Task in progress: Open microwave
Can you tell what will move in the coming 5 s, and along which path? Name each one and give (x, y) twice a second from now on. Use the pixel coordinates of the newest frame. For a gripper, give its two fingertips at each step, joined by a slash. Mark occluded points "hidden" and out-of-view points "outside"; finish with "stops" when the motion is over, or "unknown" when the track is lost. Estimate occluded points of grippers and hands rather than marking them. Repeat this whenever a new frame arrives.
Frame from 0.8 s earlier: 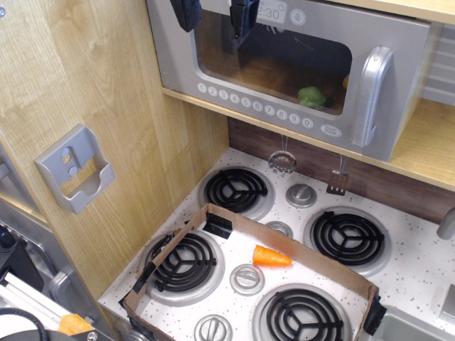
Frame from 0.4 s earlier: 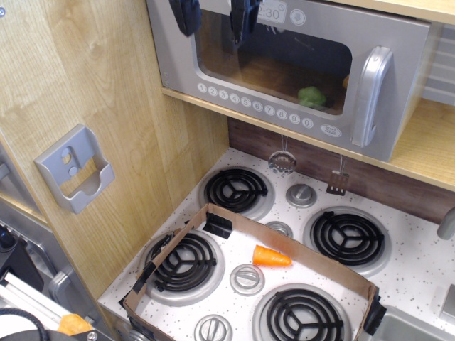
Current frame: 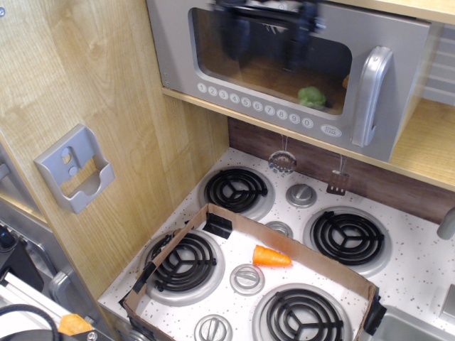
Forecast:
grey microwave door: (280, 64) (280, 64) (280, 64) (280, 64) (279, 65) (273, 71) (261, 83) (261, 84) (263, 82) (246, 91) (217, 105)
black robot gripper: (233, 59)/(291, 70) (295, 80)/(355, 94) (325, 101)/(387, 113) (343, 105)/(398, 116) (345, 105)/(387, 115) (332, 120)/(363, 127) (304, 155)/(353, 162) (349, 184)/(410, 192) (412, 171)/(454, 182) (386, 150)/(421, 162) (320, 158)/(364, 172)

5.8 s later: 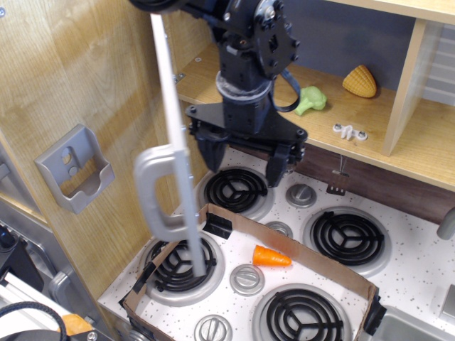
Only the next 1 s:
grey microwave door: (171, 128) (164, 129) (160, 130)
black robot gripper: (214, 171)/(272, 187) (207, 182)/(267, 194) (203, 189)/(264, 198)

